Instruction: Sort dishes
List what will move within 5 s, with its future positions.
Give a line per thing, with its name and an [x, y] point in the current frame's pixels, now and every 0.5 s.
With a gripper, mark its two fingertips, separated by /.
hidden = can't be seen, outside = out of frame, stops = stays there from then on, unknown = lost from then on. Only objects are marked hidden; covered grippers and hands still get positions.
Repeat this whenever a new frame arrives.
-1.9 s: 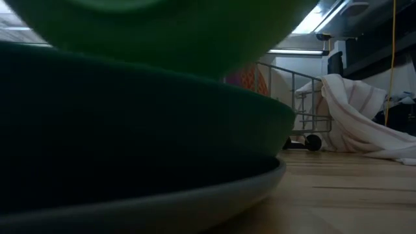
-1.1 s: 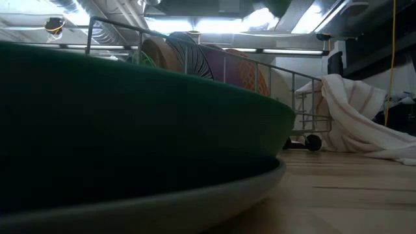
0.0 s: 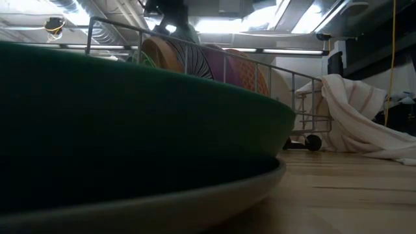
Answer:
left gripper: [179, 36]/[187, 34] [171, 47]/[178, 45] [170, 51]/[177, 49] [169, 53]/[176, 51] [166, 52]/[175, 50] [141, 42]/[171, 40] [136, 28]/[157, 24] outside outside outside outside
right gripper: outside [281, 6]/[286, 5] [276, 12]/[282, 12] [276, 16]/[281, 16] [273, 18]/[280, 18] [273, 19]/[279, 18] [273, 14]/[286, 18] outside outside outside outside

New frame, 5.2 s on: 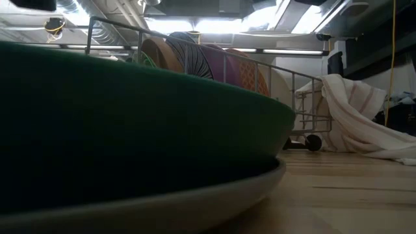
dark green deep plate: [124, 129] [124, 129] [126, 98] [131, 73] [162, 53] [236, 32] [259, 25] [219, 43] [197, 65] [195, 73] hidden
light grey plate: [125, 192] [125, 192] [126, 187] [129, 179] stops
left gripper: outside [0, 81]/[10, 68] [0, 45]/[6, 33] outside outside outside outside [209, 18]/[219, 15] [197, 43]/[207, 38] [195, 51]/[205, 48] [195, 52]/[204, 49]
right gripper: outside outside outside outside outside outside outside outside [268, 20]/[276, 21] [271, 35]/[278, 35] [271, 35]/[278, 36]

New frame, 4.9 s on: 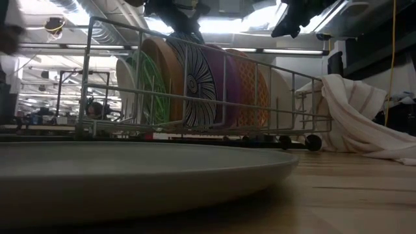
left gripper: [195, 52]/[205, 49] [193, 54]/[202, 50] [192, 55]/[201, 51] [191, 55]/[200, 51] [190, 54]/[199, 50] [189, 54]/[198, 50] [188, 53]/[198, 49] [185, 51]/[198, 48] [173, 45]/[197, 44] [151, 34]/[187, 32] [153, 27]/[194, 8]
right gripper: [271, 36]/[278, 36] [270, 34]/[277, 35] [265, 40]/[272, 40] [258, 49]/[265, 49] [256, 54]/[263, 55] [256, 57]/[263, 58] [256, 57]/[264, 58] [257, 57]/[264, 58] [258, 58]/[265, 59] [259, 58]/[266, 59] [256, 51]/[265, 53]

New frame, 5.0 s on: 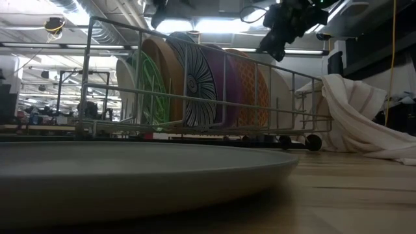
light grey plate: [129, 179] [129, 179] [129, 179] [129, 179] [129, 179] [129, 179] [131, 177] [134, 174] [130, 106] [136, 65] [140, 36]
right gripper: [256, 51]/[265, 53] [259, 39]/[273, 46] [271, 4]/[293, 16] outside outside outside outside outside outside outside outside

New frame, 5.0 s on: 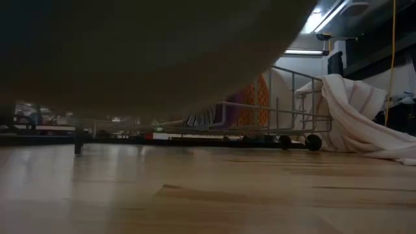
light grey plate: [140, 36] [358, 3] [281, 1] [226, 27] [195, 64] hidden hidden hidden hidden hidden hidden
left gripper: outside outside outside [214, 8]/[222, 6] [188, 36]/[196, 34] [188, 51]/[196, 47] [191, 57]/[200, 54] [193, 57]/[201, 54] [189, 55]/[198, 51] [173, 40]/[194, 43] [158, 30]/[195, 30]
right gripper: outside outside outside outside outside [270, 5]/[278, 5] [270, 5]/[278, 5] [270, 5]/[278, 5] [265, 13]/[271, 16] [264, 13]/[269, 17] [266, 6]/[272, 7]

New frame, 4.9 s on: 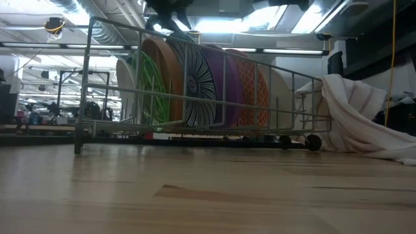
left gripper: [147, 29]/[191, 29] [203, 36]/[213, 36] [201, 47]/[209, 45] [199, 48]/[207, 46] [194, 50]/[203, 47] [183, 50]/[191, 48] [183, 52]/[191, 49] [184, 53]/[193, 50] [181, 55]/[190, 53] [178, 57]/[186, 55] [176, 57]/[184, 54]
right gripper: [269, 5]/[276, 6] [252, 10]/[257, 13] [252, 11]/[257, 14] stops

